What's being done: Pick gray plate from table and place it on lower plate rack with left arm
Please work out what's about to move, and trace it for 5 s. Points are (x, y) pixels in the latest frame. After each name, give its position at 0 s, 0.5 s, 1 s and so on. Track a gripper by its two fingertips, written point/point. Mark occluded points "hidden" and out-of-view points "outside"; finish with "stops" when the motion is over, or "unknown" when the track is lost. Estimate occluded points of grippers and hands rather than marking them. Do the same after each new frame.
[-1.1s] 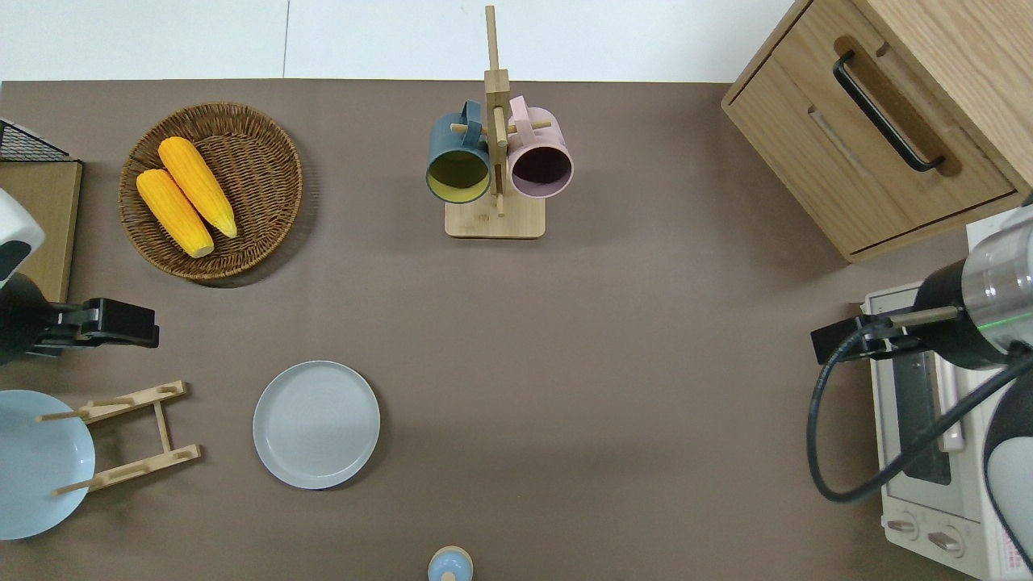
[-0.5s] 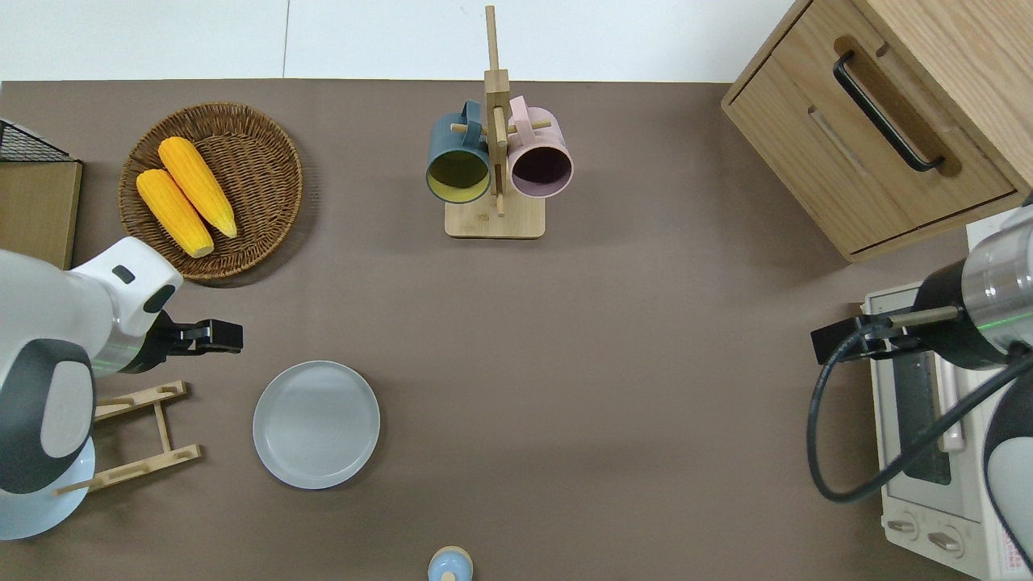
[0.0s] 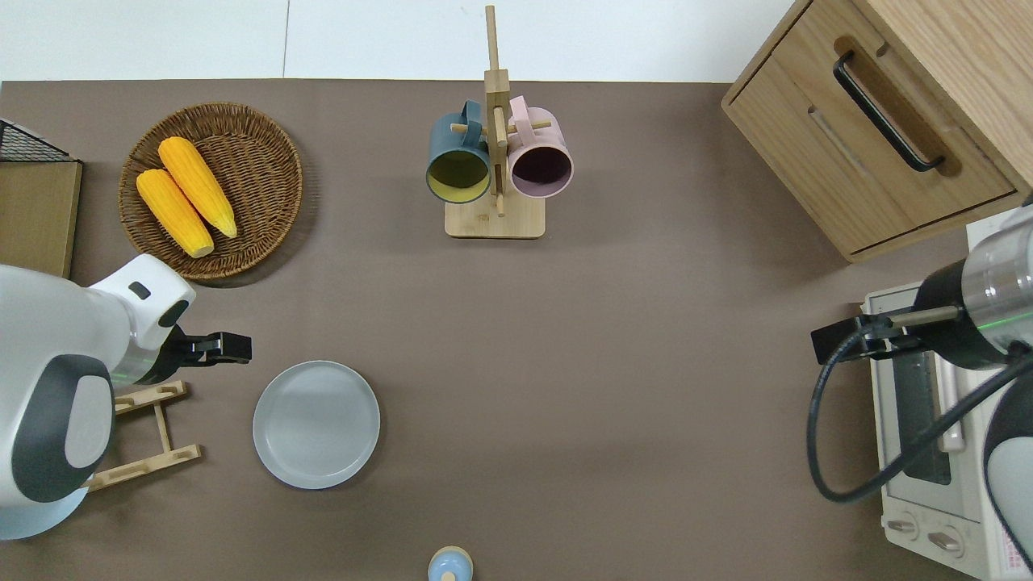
gray plate: (316, 424) (316, 424) (316, 422) (316, 416) (284, 393) (211, 399) (129, 415) (94, 436) (86, 442) (101, 439) (115, 436)
left gripper: (249, 344)/(250, 353) (278, 395)/(280, 405) (280, 404)/(282, 413) (271, 401)/(273, 408) (231, 380)/(232, 386) (171, 378)/(172, 384) (107, 385)/(109, 391) (85, 394)/(88, 399) (83, 397)/(86, 401) (102, 393)/(106, 398) (128, 381)/(132, 387)

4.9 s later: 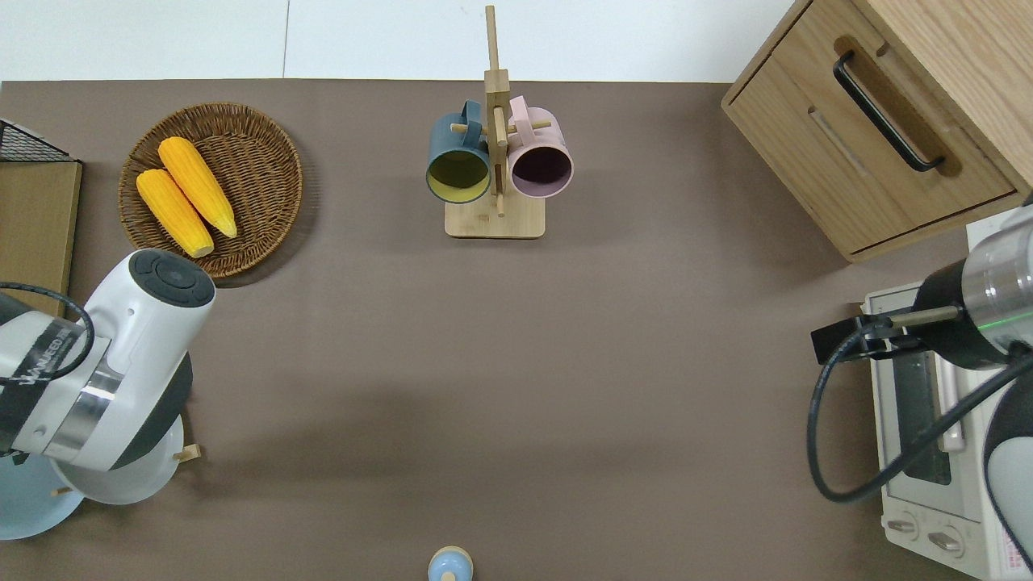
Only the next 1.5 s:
left gripper: (115, 389)/(119, 394) (164, 359)/(167, 367) (213, 329)/(215, 340) (252, 305)/(253, 318)

